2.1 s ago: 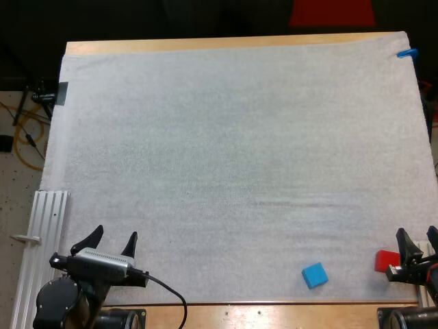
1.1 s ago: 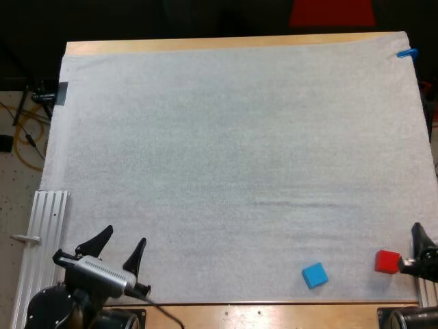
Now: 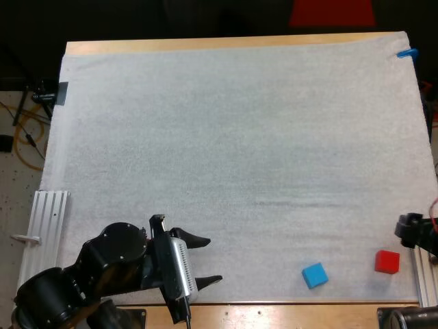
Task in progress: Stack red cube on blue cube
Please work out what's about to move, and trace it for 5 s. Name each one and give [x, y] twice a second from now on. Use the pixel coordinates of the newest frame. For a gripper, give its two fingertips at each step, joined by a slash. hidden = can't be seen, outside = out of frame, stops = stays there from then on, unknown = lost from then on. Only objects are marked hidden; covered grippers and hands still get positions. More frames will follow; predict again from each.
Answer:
red cube: [387, 262] [387, 262] [386, 262] [384, 259] [394, 240] [368, 248] [339, 258] [323, 265] [318, 270] stops
robot's right gripper: [429, 247]/[427, 201] [405, 267]/[398, 223] [390, 277]/[379, 238] [384, 266]/[378, 248] [394, 247]/[387, 228] [395, 243]/[384, 223] [346, 258]/[333, 239] [327, 263]/[313, 247] [325, 274]/[310, 258] [319, 274]/[304, 258] [323, 272]/[306, 254]

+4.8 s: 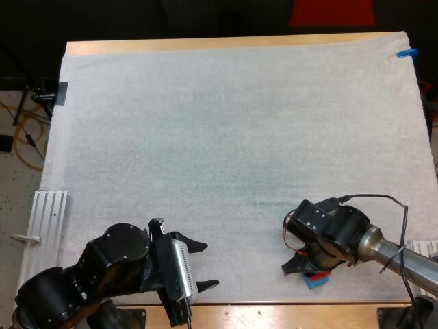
robot's left gripper: [199, 276]/[215, 255] [199, 276]/[215, 255] [199, 276]/[215, 255] [199, 276]/[215, 255] [197, 223]/[206, 199] [129, 169]/[121, 142] [118, 193]/[108, 170] [112, 236]/[97, 223] [133, 247]/[122, 227] [130, 235]/[118, 216] [130, 240]/[118, 221]
robot's right gripper: [322, 272]/[306, 254] [323, 272]/[306, 253] [323, 269]/[306, 250] [326, 267]/[309, 248] [304, 198]/[292, 177] [392, 149]/[388, 125] outside outside outside [437, 232]/outside [430, 238]/[432, 221]

